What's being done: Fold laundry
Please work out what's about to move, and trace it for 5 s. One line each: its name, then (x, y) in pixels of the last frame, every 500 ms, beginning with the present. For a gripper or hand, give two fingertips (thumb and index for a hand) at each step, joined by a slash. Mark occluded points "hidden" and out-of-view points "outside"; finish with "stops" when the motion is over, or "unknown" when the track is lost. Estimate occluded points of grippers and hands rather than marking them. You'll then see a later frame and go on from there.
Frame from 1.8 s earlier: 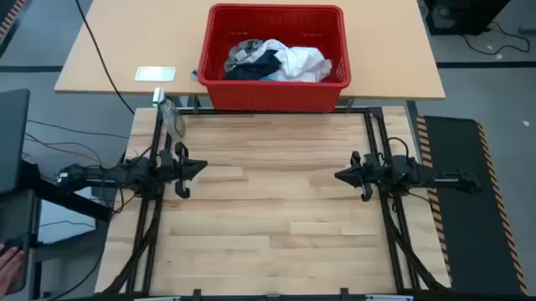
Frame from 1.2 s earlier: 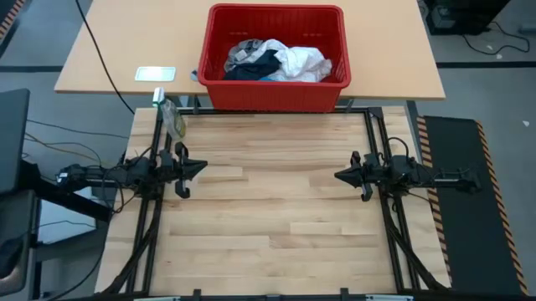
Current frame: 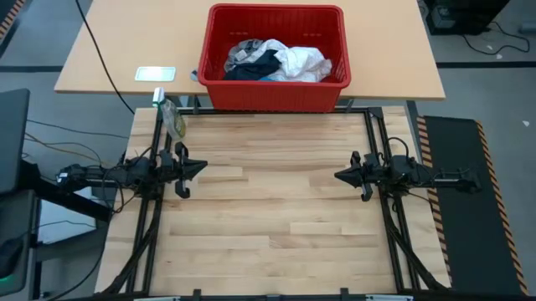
human hand: outside outside outside outside outside outside outside (229, 274)/(218, 263) (237, 249)/(226, 238) (235, 244)/(224, 234) (233, 236)/(222, 226)
robot's left gripper: (208, 165)/(208, 166) (208, 164)/(208, 166) (208, 164)/(208, 165) (206, 155)/(206, 156) (214, 153)/(215, 153) (226, 138)/(226, 138) (231, 86)/(237, 89) (246, 56)/(254, 61) (250, 61)/(257, 66) stops
robot's right gripper: (335, 175)/(334, 174) (335, 175)/(334, 174) (335, 175)/(334, 174) (335, 172)/(335, 171) (370, 124)/(370, 124) (346, 136)/(346, 136) (331, 145)/(331, 145) (321, 132)/(322, 132) (313, 122)/(320, 122) (310, 112)/(319, 112) (304, 102)/(313, 101)

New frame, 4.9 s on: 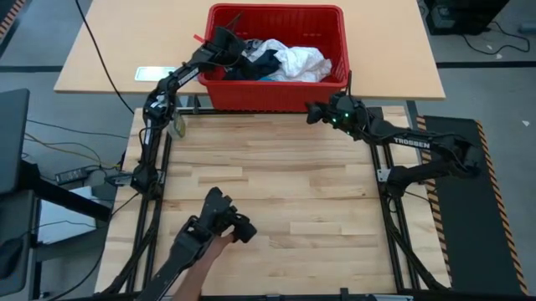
navy blue shorts: (254, 68) (253, 62) (253, 57) (259, 61) (261, 79) (261, 116) (263, 164) (262, 193) (260, 192) (260, 192) (270, 190)
robot's left gripper: (245, 58)/(252, 64) (248, 69)/(251, 72) (251, 48)/(251, 48) (253, 36)/(253, 36) (252, 66)/(252, 66) (249, 120)/(249, 120) (262, 177)/(262, 177) (260, 174)/(265, 179) (241, 160)/(248, 168) (234, 174)/(239, 179) (253, 172)/(254, 173)
robot's right gripper: (305, 102)/(314, 101) (300, 106)/(309, 106) (304, 104)/(309, 104) (300, 107)/(301, 107) (292, 118)/(292, 118) (285, 138)/(285, 137) (304, 164)/(305, 163) (304, 167)/(306, 165) (312, 174)/(315, 172) (316, 178)/(319, 177) (310, 173)/(310, 173)

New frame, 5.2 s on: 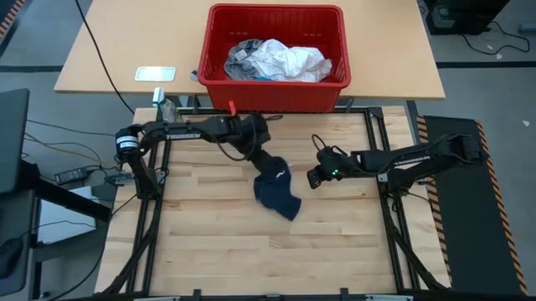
navy blue shorts: (276, 188) (279, 184) (283, 179) (286, 175) (284, 181) (281, 187) (272, 181) (272, 161) (278, 172) (281, 181) (291, 183)
robot's left gripper: (268, 163)/(268, 163) (281, 144)/(281, 144) (279, 146)/(279, 146) (264, 165)/(264, 165) (261, 174)/(261, 174) (256, 182)/(256, 182) (244, 164)/(244, 165) (252, 128)/(252, 129) (256, 187)/(256, 187) (264, 166)/(264, 166) (284, 163)/(283, 164)
robot's right gripper: (308, 173)/(308, 172) (312, 161)/(313, 158) (303, 158)/(312, 152) (304, 153)/(310, 148) (286, 159)/(290, 150) (272, 168)/(272, 161) (271, 162)/(271, 161) (303, 125)/(303, 124) (313, 179)/(313, 179) (314, 175)/(314, 174) (315, 184)/(315, 183)

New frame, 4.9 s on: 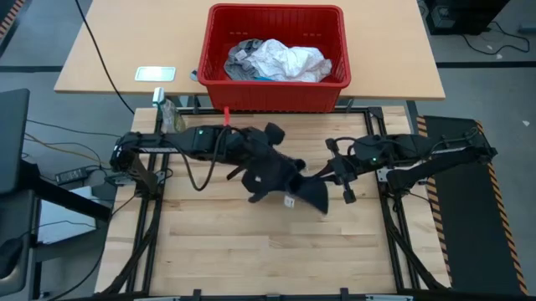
navy blue shorts: (289, 183) (300, 184) (292, 189) (285, 194) (282, 195) (281, 193) (281, 198) (281, 204) (282, 201) (278, 203) (274, 205)
robot's left gripper: (286, 163)/(285, 164) (267, 138)/(267, 139) (268, 161)/(268, 161) (260, 197)/(262, 204) (264, 189)/(264, 201) (284, 200)/(284, 209) (284, 223)/(283, 231) (273, 246)/(271, 255) (263, 221)/(261, 230) (282, 219)/(280, 228) (268, 215)/(268, 224)
robot's right gripper: (313, 181)/(312, 180) (324, 157)/(324, 156) (327, 175)/(327, 175) (327, 208)/(329, 203) (314, 194)/(319, 190) (313, 189)/(318, 188) (312, 188)/(318, 188) (312, 189)/(317, 189) (301, 196)/(306, 194) (308, 211)/(313, 210) (304, 207)/(307, 204)

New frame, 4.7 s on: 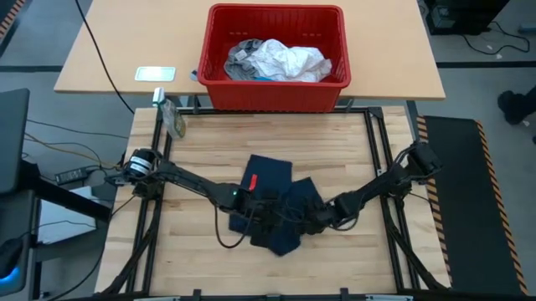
navy blue shorts: (275, 206) (274, 204) (273, 203) (274, 204) (276, 207) (276, 207) (276, 207) (276, 207) (275, 208) (273, 209) (270, 217)
robot's left gripper: (279, 218)/(277, 227) (272, 216)/(272, 225) (286, 218)/(289, 226) (255, 216)/(260, 223) (267, 231)/(269, 240) (274, 219)/(275, 227) (265, 237)/(262, 245) (279, 245)/(275, 257) (281, 244)/(278, 256) (274, 253)/(274, 254) (269, 259)/(269, 260)
robot's right gripper: (293, 226)/(297, 224) (307, 207)/(309, 204) (317, 201)/(318, 197) (317, 225)/(318, 221) (312, 224)/(312, 219) (312, 210)/(314, 207) (319, 221)/(320, 217) (325, 232)/(324, 223) (327, 235)/(324, 221) (325, 232)/(323, 223) (318, 229)/(318, 229)

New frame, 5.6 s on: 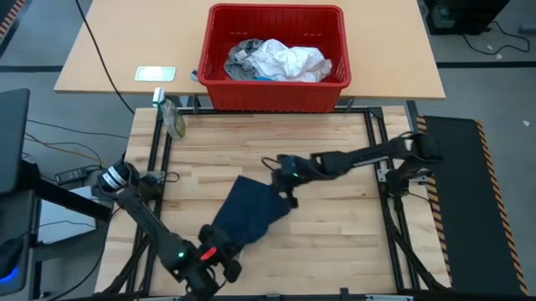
navy blue shorts: (247, 214) (233, 215) (230, 215) (228, 216) (236, 216) (245, 216) (253, 217) stops
robot's left gripper: (240, 243)/(240, 243) (219, 246)/(219, 246) (210, 237)/(216, 241) (195, 230)/(203, 234) (202, 219)/(210, 224) (226, 232)/(232, 237) (214, 235)/(220, 240) (206, 216)/(212, 222) (214, 216)/(219, 222) (214, 222)/(215, 222) (216, 222)/(217, 223)
robot's right gripper: (268, 188)/(268, 188) (241, 180)/(241, 179) (235, 175)/(236, 167) (246, 193)/(246, 185) (258, 189)/(260, 185) (288, 192)/(289, 190) (289, 191)/(290, 188) (276, 190)/(277, 183) (276, 188)/(276, 183) (277, 189)/(277, 189) (273, 182)/(274, 182)

